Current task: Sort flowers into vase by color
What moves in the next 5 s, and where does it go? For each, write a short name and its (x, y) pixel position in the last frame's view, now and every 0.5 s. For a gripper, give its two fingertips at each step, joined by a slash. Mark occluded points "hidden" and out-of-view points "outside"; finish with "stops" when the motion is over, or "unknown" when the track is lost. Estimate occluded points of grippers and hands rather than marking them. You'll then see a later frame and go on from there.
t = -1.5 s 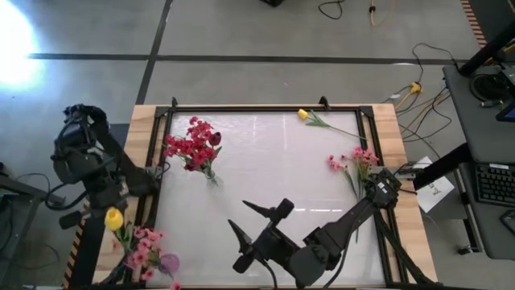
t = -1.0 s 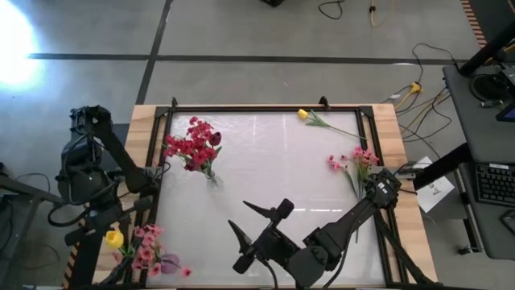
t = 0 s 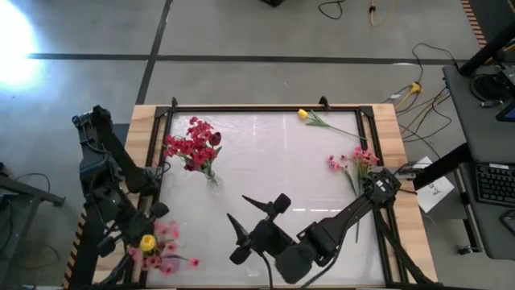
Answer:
yellow tulip: (155, 251) (153, 246) (151, 241) stops
yellow tulip: (320, 122) (320, 122) (320, 122) (320, 122) (319, 122) (316, 124) (280, 135) (260, 168) (240, 198) (218, 202) (199, 206)
robot's left gripper: (153, 253)/(152, 253) (147, 236)/(136, 245) (148, 198)/(135, 213) (161, 190)/(153, 203) (168, 181)/(164, 193) (178, 190)/(174, 202) (179, 185)/(175, 197) (177, 176)/(171, 194) (203, 181)/(200, 203) (224, 199)/(223, 216) (214, 204)/(214, 204)
robot's right gripper: (229, 212)/(243, 195) (242, 190)/(253, 177) (277, 168)/(288, 158) (299, 143)/(309, 136) (313, 124)/(320, 119) (313, 123)/(313, 123) (276, 127)/(276, 127) (256, 167)/(256, 167) (229, 203)/(229, 203) (214, 203)/(214, 203) (217, 215)/(217, 198)

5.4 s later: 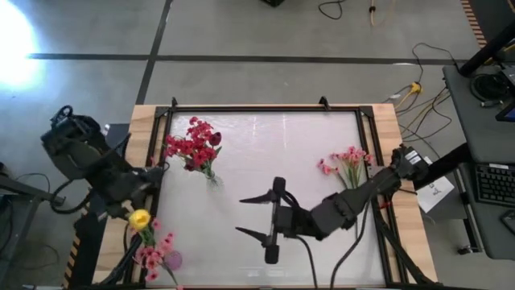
yellow tulip: (151, 238) (151, 236) (151, 235) (150, 234) (146, 227) (146, 228) (145, 230) (144, 228) (138, 229) (132, 226) (126, 222)
yellow tulip: (146, 227) (126, 246) (107, 264) (118, 274) (140, 260) (141, 266) (149, 262) (155, 259) (150, 257) (143, 259) (136, 261)
pink blossom stem: (158, 252) (158, 252) (158, 252) (158, 252) (159, 252) (159, 251) (161, 249) (163, 247) (160, 242) (157, 233) (155, 228)
robot's left gripper: (149, 231)/(149, 231) (125, 221)/(125, 221) (112, 262)/(112, 262) (132, 272)/(132, 272) (145, 263)/(145, 263) (150, 264)/(150, 264) (156, 262)/(156, 262) (159, 260)/(159, 260) (157, 255)/(154, 259) (140, 259)/(125, 277) (142, 230)/(127, 250)
robot's right gripper: (236, 227)/(239, 202) (239, 226)/(244, 202) (241, 223)/(246, 202) (241, 223)/(246, 202) (241, 223)/(246, 202) (241, 220)/(247, 200) (242, 216)/(249, 197) (242, 216)/(249, 197) (243, 204)/(251, 188) (252, 188)/(262, 174) (286, 189)/(299, 178)

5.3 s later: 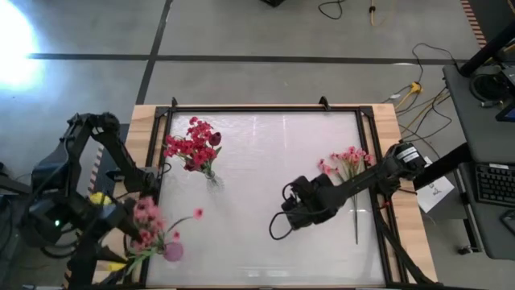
pink blossom stem: (350, 174) (350, 174) (350, 174) (351, 174) (351, 175) (354, 176) (356, 177) (348, 178) (299, 182) (258, 212) (233, 232)
pink blossom stem: (154, 227) (155, 245) (157, 249) stops
robot's left gripper: (142, 242)/(128, 262) (137, 274)/(134, 279) (126, 281)/(125, 282) (129, 253)/(128, 254) (155, 224)/(155, 224) (169, 227)/(169, 227) (172, 223)/(172, 223) (175, 230)/(173, 237) (184, 214)/(183, 228) (202, 205)/(201, 225) (217, 204)/(217, 226)
robot's right gripper: (292, 194)/(306, 184) (288, 193)/(301, 182) (294, 197)/(308, 187) (310, 186)/(325, 180) (327, 169)/(340, 166) (331, 174)/(343, 171) (346, 181)/(357, 178) (347, 181)/(348, 180) (302, 176)/(302, 176) (262, 200)/(262, 200) (238, 210)/(238, 210)

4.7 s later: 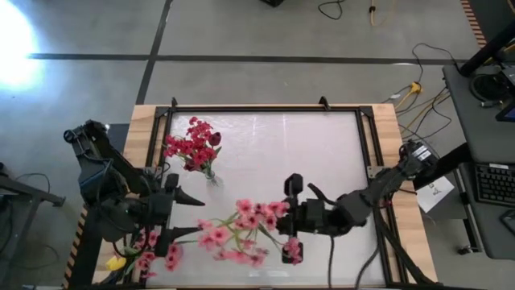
yellow tulip: (124, 211) (124, 211) (124, 211) (124, 211) (124, 211) (124, 211) (135, 212) (143, 210) (143, 203) (142, 205) (138, 205)
pink blossom stem: (246, 231) (225, 232) (205, 227) (180, 230) (172, 242) (158, 245) (161, 248) (163, 254) (150, 246) (146, 255) (134, 255)
pink blossom stem: (158, 251) (158, 251) (158, 251) (158, 251) (156, 252) (152, 253) (153, 257) (154, 261) (146, 258) (144, 261) (138, 261)
purple glass vase: (172, 251) (172, 251) (172, 251) (172, 251) (172, 251) (174, 251) (175, 251) (173, 251) (167, 251) (163, 253) (160, 253)
robot's left gripper: (205, 205)/(203, 227) (222, 204)/(222, 225) (223, 220)/(223, 221) (193, 234)/(193, 234) (177, 237)/(177, 237) (170, 242)/(170, 242) (167, 242)/(167, 242) (168, 245)/(168, 245) (162, 241)/(162, 241) (159, 247)/(159, 247) (151, 248)/(151, 248)
robot's right gripper: (255, 210)/(255, 210) (230, 213)/(230, 213) (220, 215)/(220, 215) (225, 230)/(228, 211) (227, 230)/(232, 207) (228, 227)/(234, 205) (228, 229)/(234, 206) (230, 228)/(235, 206) (231, 225)/(237, 203) (232, 223)/(239, 201) (234, 220)/(241, 199)

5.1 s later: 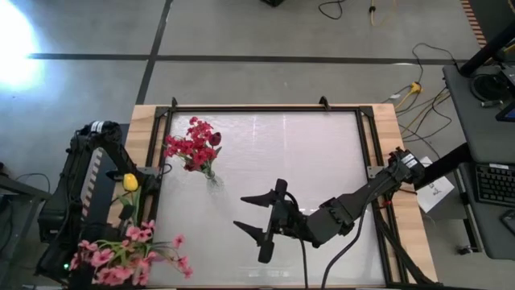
yellow tulip: (138, 205) (137, 202) (139, 201) (141, 201) (147, 203) (152, 204) (155, 204) (163, 202) (169, 197) (165, 202) (167, 206)
pink blossom stem: (131, 255) (118, 246) (118, 242) (117, 238) (123, 237) (132, 239) (141, 239) (159, 236) (175, 233) (175, 234) (167, 243)
pink blossom stem: (137, 260) (130, 259) (130, 256) (130, 254) (135, 255) (141, 256) (149, 255) (161, 253) (172, 248) (171, 238) (167, 235)
purple glass vase: (159, 253) (162, 254) (167, 254) (172, 255) (180, 256) (184, 257) (186, 257) (190, 254) (189, 250) (185, 251) (184, 252)
robot's left gripper: (150, 249)/(150, 249) (148, 248)/(148, 248) (151, 248)/(151, 248) (152, 243)/(152, 243) (158, 245)/(158, 245) (164, 248)/(164, 248) (170, 246)/(170, 246) (189, 242)/(189, 242) (191, 240)/(189, 247) (186, 232)/(180, 251) (177, 226)/(170, 246)
robot's right gripper: (234, 220)/(241, 199) (234, 220)/(241, 199) (232, 214)/(239, 194) (230, 207)/(238, 187) (230, 213)/(237, 193) (209, 254)/(212, 236) (193, 262)/(195, 241) (195, 255)/(196, 236) (195, 252)/(196, 233) stops

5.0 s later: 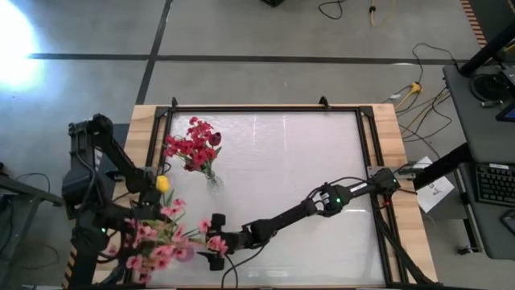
yellow tulip: (167, 206) (173, 208) (177, 215) (172, 211) stops
pink blossom stem: (167, 235) (169, 235) (174, 244) (170, 240) stops
robot's left gripper: (177, 226)/(170, 246) (172, 231)/(170, 236) (174, 245)/(173, 245) (166, 233)/(164, 239) (154, 219)/(148, 236) (153, 175)/(150, 183) (169, 203)/(169, 203) (192, 212)/(192, 212) (195, 209)/(195, 209) (194, 204)/(194, 204) (196, 201)/(196, 201)
robot's right gripper: (197, 252)/(199, 233) (197, 252)/(199, 233) (199, 252)/(200, 233) (204, 250)/(204, 231) (215, 259)/(213, 238) (240, 261)/(240, 239) (266, 236)/(265, 217) (281, 197)/(280, 191) (309, 176)/(309, 176) (322, 174)/(322, 174) (323, 175)/(323, 175)

